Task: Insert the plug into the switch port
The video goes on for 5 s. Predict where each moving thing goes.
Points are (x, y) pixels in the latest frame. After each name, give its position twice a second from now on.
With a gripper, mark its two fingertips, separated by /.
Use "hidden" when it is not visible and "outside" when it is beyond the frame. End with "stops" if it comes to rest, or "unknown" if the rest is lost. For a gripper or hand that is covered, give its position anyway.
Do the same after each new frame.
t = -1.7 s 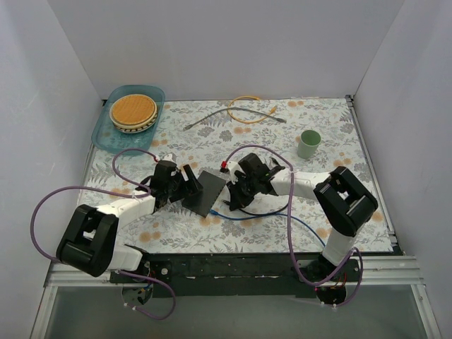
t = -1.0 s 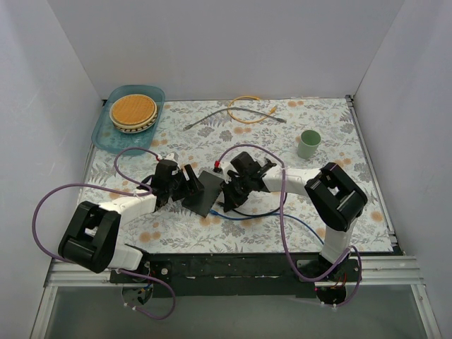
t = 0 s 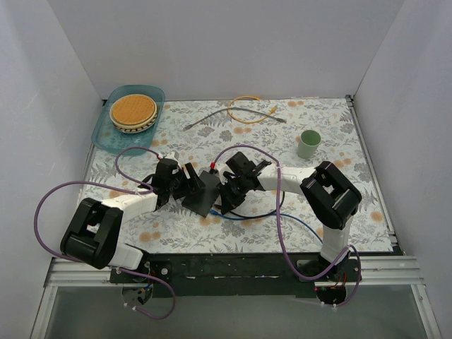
black network switch: (204, 194) (204, 194) (205, 194) (205, 195) (209, 196) (210, 195) (211, 195) (214, 194) (212, 196) (208, 196) (208, 197)
blue ethernet cable: (279, 215) (279, 215) (280, 214) (280, 214) (282, 213) (283, 213) (284, 213) (285, 213) (285, 212) (286, 204) (286, 194)
black ethernet cable: (278, 208) (278, 208) (278, 208) (278, 210) (279, 210) (279, 210) (280, 210) (283, 210) (284, 208) (281, 200) (276, 188)
robot's left gripper: (190, 191)/(204, 184) (190, 191)/(204, 185) (191, 191)/(205, 186) (193, 192)/(206, 187) (197, 191)/(208, 187) (199, 188)/(208, 185) (200, 193)/(207, 189) (205, 190)/(214, 187) (202, 194)/(213, 189) (195, 199)/(212, 192) (193, 196)/(213, 187)
robot's right gripper: (223, 212)/(223, 212) (223, 211)/(223, 211) (222, 210)/(222, 210) (222, 211)/(222, 211) (225, 212)/(225, 212) (226, 212)/(226, 212) (226, 211)/(226, 211) (229, 212)/(229, 212) (229, 212)/(229, 212) (229, 205)/(230, 204) (226, 197)/(233, 190)

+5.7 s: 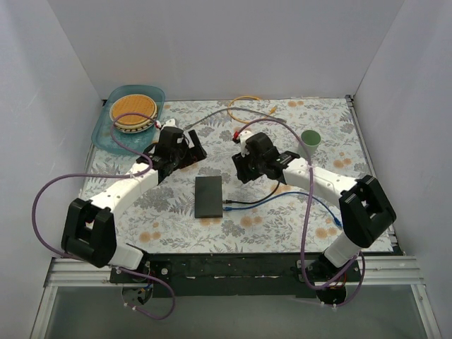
grey ethernet cable: (234, 109) (234, 109) (234, 109) (234, 108) (228, 103) (229, 104) (238, 132) (244, 162) stops
robot's left gripper: (184, 161)/(205, 152) (189, 130)/(210, 126) (178, 120)/(195, 119) (181, 127)/(196, 126) (191, 127)/(193, 127) (204, 136)/(206, 136) (220, 172)/(221, 172) (203, 195)/(213, 195) (188, 174)/(208, 174) (202, 191)/(218, 192) (205, 198)/(217, 202)
robot's right gripper: (239, 177)/(249, 171) (259, 158)/(270, 155) (260, 160)/(270, 157) (260, 160)/(271, 157) (260, 160)/(271, 157) (262, 157)/(273, 154) (255, 163)/(264, 157) (243, 178)/(249, 170) (229, 193)/(234, 184) (238, 179)/(247, 172) (246, 173)/(256, 167)

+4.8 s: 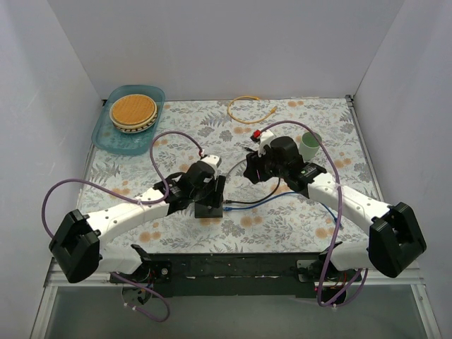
grey ethernet cable: (245, 160) (244, 152) (248, 131) (273, 135) (268, 148) (267, 169) (269, 175) (274, 192) (275, 189) (278, 194) (278, 194)
robot's left gripper: (207, 194)/(221, 198) (207, 199)/(210, 200) (216, 161)/(219, 162) (237, 165)/(239, 166) (229, 172)/(230, 172) (220, 177)/(221, 177) (219, 175)/(220, 175) (210, 167)/(220, 165) (191, 150)/(204, 153) (219, 161)/(228, 166) (219, 163)/(226, 166)
robot's right gripper: (244, 173)/(254, 167) (247, 172)/(258, 166) (253, 163)/(264, 157) (255, 157)/(271, 139) (246, 171)/(257, 150) (233, 178)/(238, 155) (221, 177)/(221, 166) (218, 168)/(218, 168) (228, 165)/(228, 165) stops

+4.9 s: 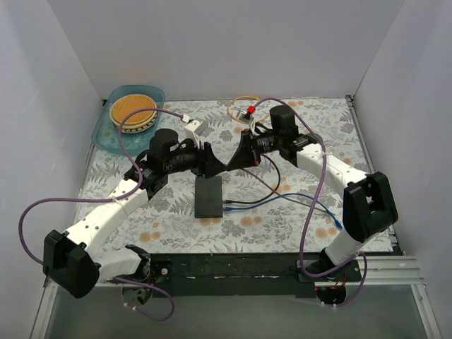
grey ethernet cable: (278, 194) (278, 194) (276, 195) (274, 198) (271, 200) (271, 200) (269, 202) (271, 204) (274, 209) (278, 214) (278, 216)
robot's left gripper: (219, 163)/(226, 166) (220, 163)/(222, 164) (223, 162)/(225, 163) (229, 168)/(231, 167) (226, 169)/(228, 168) (227, 170)/(228, 169) (226, 169)/(228, 168) (193, 167)/(209, 158) (187, 189)/(202, 180) (204, 178)/(218, 171) (204, 177)/(218, 172)
robot's right gripper: (227, 167)/(227, 167) (227, 166)/(227, 166) (230, 165)/(233, 158) (233, 164)/(241, 151) (234, 174)/(239, 163) (232, 177)/(236, 168) (232, 174)/(232, 174) (235, 176)/(235, 176) (238, 184)/(238, 184) (243, 194)/(243, 194) (244, 198)/(244, 198)

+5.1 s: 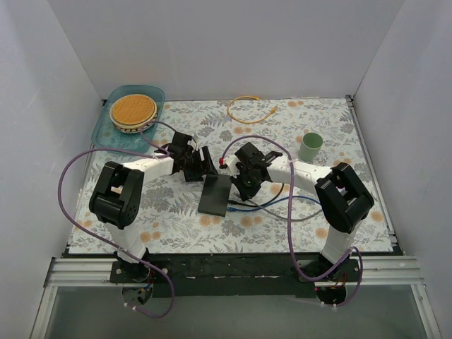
black network switch: (215, 194) (215, 194) (215, 194) (212, 197) (208, 201) stops
blue ethernet cable: (289, 197) (289, 197) (289, 197) (286, 200) (282, 203) (280, 206) (280, 206) (280, 207) (280, 210) (279, 214) (278, 215)
black ethernet cable: (280, 192) (280, 192) (280, 192) (278, 195) (275, 198) (274, 199) (273, 200) (273, 200) (273, 204) (273, 208) (273, 209)
grey ethernet cable: (278, 216) (278, 215) (276, 215) (274, 216) (272, 218) (271, 220) (271, 220) stops
robot's left gripper: (202, 179)/(217, 173) (198, 185)/(212, 180) (198, 186)/(212, 181) (198, 186)/(212, 181) (198, 186)/(213, 181) (193, 191)/(208, 185) (196, 193)/(209, 188) (196, 193)/(210, 188) stops
robot's right gripper: (244, 198)/(244, 198) (242, 196)/(242, 196) (240, 198)/(240, 198) (237, 199)/(237, 199) (232, 204)/(232, 204) (231, 206)/(231, 206) (231, 207)/(231, 207) (231, 206)/(231, 206) (230, 207)/(230, 207) stops

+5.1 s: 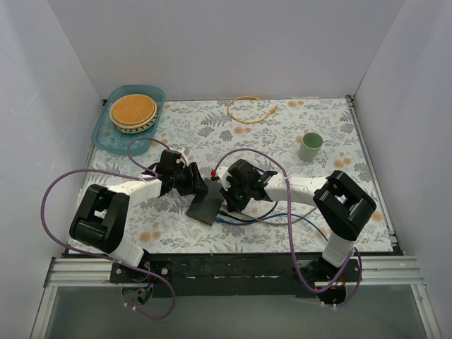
black network switch: (207, 202) (208, 202) (208, 202) (208, 202) (209, 202) (210, 200) (205, 191) (203, 185) stops
blue ethernet cable: (278, 215) (278, 216) (278, 216) (278, 217) (278, 217) (278, 217) (266, 228) (268, 216) stops
black ethernet cable: (273, 209) (273, 210) (273, 210) (273, 210) (274, 210) (275, 211) (269, 223) (269, 210) stops
robot's left gripper: (200, 191)/(208, 188) (201, 191)/(209, 188) (202, 191)/(209, 189) (203, 191)/(210, 189) (203, 192)/(210, 190) (204, 191)/(212, 189) (217, 186)/(222, 184) (216, 194)/(225, 191) (208, 173)/(218, 170) (194, 176)/(204, 172) (193, 176)/(202, 173)
robot's right gripper: (229, 209)/(229, 209) (229, 209)/(229, 209) (229, 209)/(229, 209) (229, 209)/(229, 209) (229, 208)/(229, 208) (229, 208)/(229, 208) (223, 209)/(223, 209) (223, 196)/(224, 195) (214, 181)/(214, 181) (218, 184)/(218, 184) (221, 190)/(221, 190)

